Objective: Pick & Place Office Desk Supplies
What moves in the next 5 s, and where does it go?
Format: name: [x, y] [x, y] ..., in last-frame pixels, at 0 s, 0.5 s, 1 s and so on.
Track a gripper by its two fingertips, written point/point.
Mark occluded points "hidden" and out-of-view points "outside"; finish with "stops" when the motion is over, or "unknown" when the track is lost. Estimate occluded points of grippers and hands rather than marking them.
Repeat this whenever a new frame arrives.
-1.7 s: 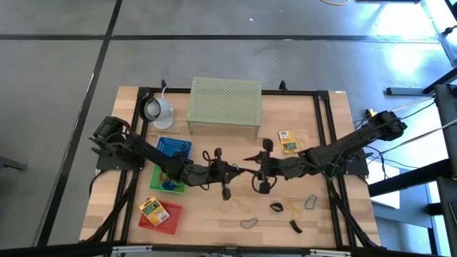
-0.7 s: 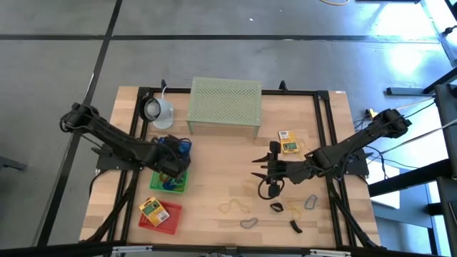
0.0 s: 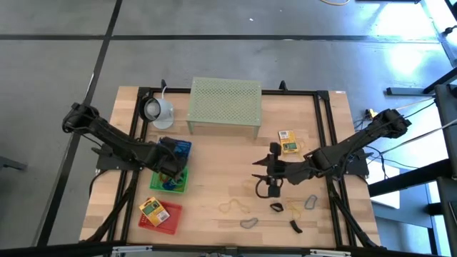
black elastic band: [276, 207] hidden hidden hidden hidden [261, 176] [255, 175] [244, 175] [237, 175] stops
robot's left gripper: [171, 153]/[175, 155] [172, 145]/[176, 148] [191, 148]/[195, 152] [201, 152]/[205, 157] [202, 153]/[206, 157] [209, 152]/[212, 158] [228, 164]/[231, 174] [244, 167]/[245, 179] [245, 171]/[245, 182] [245, 177]/[245, 177] [245, 177]/[245, 177]
robot's right gripper: [252, 175]/[253, 164] [274, 188]/[276, 180] [279, 205]/[278, 196] [274, 208]/[272, 200] [272, 206]/[272, 204] [266, 186]/[266, 186] [250, 166]/[250, 165] [238, 169]/[238, 168] [233, 171]/[233, 170] [233, 172]/[233, 171] [233, 175]/[234, 171]

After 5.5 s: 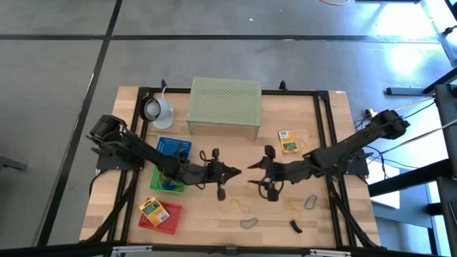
black elastic band: [235, 172] hidden hidden hidden hidden hidden hidden hidden hidden [176, 156] [176, 156]
robot's left gripper: [241, 172]/[241, 172] [195, 154]/[195, 154] [175, 150]/[175, 150] [176, 151]/[177, 151] [175, 151]/[179, 153] [172, 149]/[178, 153] [193, 142]/[198, 148] [210, 151]/[213, 159] [215, 160]/[219, 167] [218, 163]/[221, 171] [220, 166]/[222, 174]
robot's right gripper: [248, 181]/[247, 168] [252, 182]/[252, 169] [252, 181]/[252, 169] [261, 185]/[261, 173] [274, 179]/[276, 168] [294, 164]/[301, 157] [297, 158]/[306, 153] [296, 157]/[305, 154] [295, 157]/[300, 155] [295, 157]/[295, 157] [268, 155]/[269, 155]

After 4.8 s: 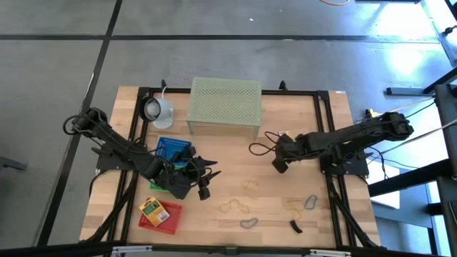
robot's left gripper: [218, 163]/[221, 171] [226, 165]/[228, 173] [231, 167]/[233, 178] [242, 179]/[241, 190] [240, 183]/[239, 192] [240, 185]/[240, 185] [240, 184]/[240, 184] [222, 171]/[222, 171] [196, 160]/[196, 160] [175, 143]/[175, 144] [167, 144]/[168, 144]
robot's right gripper: [283, 156]/[283, 155] [252, 162]/[252, 162] [242, 175]/[242, 175] [239, 181]/[238, 181] [238, 183]/[238, 183] [238, 183]/[238, 183] [239, 186]/[237, 180] [245, 185]/[242, 171] [250, 183]/[247, 169] stops

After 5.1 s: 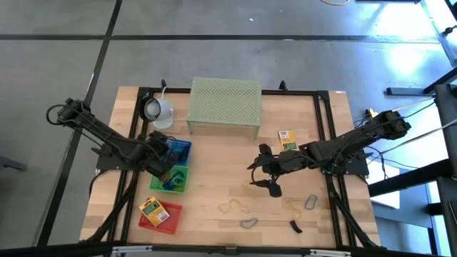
yellow crayon box: [288, 141] [288, 141] [288, 141] [288, 141] [288, 141] [290, 139] [280, 149] [258, 169] [242, 183] [246, 187] [246, 188]
robot's left gripper: [167, 144]/[168, 145] [169, 147]/[173, 150] [198, 155]/[200, 159] [202, 158]/[204, 163] [202, 158]/[204, 163] [202, 158]/[204, 163] [203, 160]/[205, 165] [218, 173]/[219, 179] [229, 188]/[228, 197] [238, 189]/[236, 200] [242, 190]/[240, 200]
robot's right gripper: [250, 183]/[247, 169] [252, 183]/[250, 169] [280, 161]/[287, 151] [283, 154]/[291, 145] [288, 151]/[294, 143] [291, 147]/[292, 146] [288, 150]/[288, 149] [273, 171]/[273, 171] [253, 184]/[253, 184] [250, 187]/[250, 187] [251, 189]/[251, 189]

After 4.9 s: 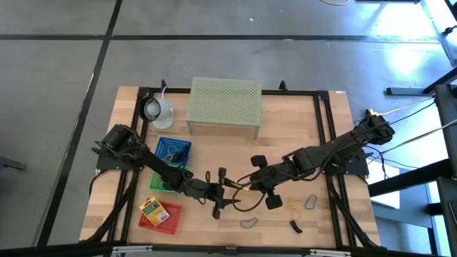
yellow crayon box: [246, 188] [246, 188] [246, 185] [246, 185] [245, 187] [245, 189] [243, 189] [237, 186] [218, 188] [190, 187] [172, 183]
robot's left gripper: [242, 190]/[241, 201] [240, 190]/[239, 201] [242, 194]/[241, 204] [244, 188]/[243, 198] [242, 183]/[242, 191] [242, 188]/[242, 189] [242, 188]/[242, 189] [241, 187]/[241, 189] [216, 190]/[216, 191] [187, 195]/[187, 197] [173, 172]/[174, 173]
robot's right gripper: [251, 189]/[251, 189] [251, 189]/[251, 189] [251, 189]/[251, 189] [251, 188]/[251, 188] [251, 188]/[251, 188] [251, 187]/[251, 187] [253, 191]/[250, 182] [267, 188]/[262, 173] [276, 186]/[273, 171] stops

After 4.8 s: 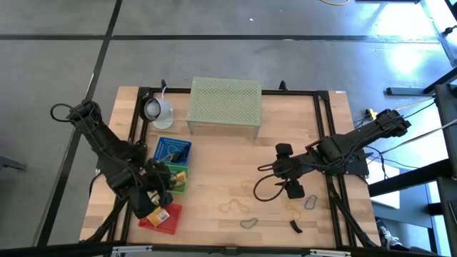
yellow crayon box: [175, 179] [167, 193] [159, 213] stops
robot's left gripper: [176, 180]/[177, 182] [172, 194]/[173, 195] [156, 217]/[157, 219] [155, 219]/[156, 221] [154, 204]/[157, 209] [155, 208]/[157, 213] [167, 211]/[168, 216] [179, 201]/[179, 205] [204, 188]/[205, 194] [221, 184]/[222, 192] [223, 193]/[224, 201]
robot's right gripper: [275, 185]/[272, 170] [275, 184]/[272, 170] [273, 182]/[270, 167] [273, 182]/[270, 167] [274, 185]/[271, 170] [274, 186]/[270, 172] [273, 183]/[271, 168] [277, 179]/[275, 164] [285, 187]/[286, 174] [274, 194]/[273, 180] [266, 186]/[266, 173]

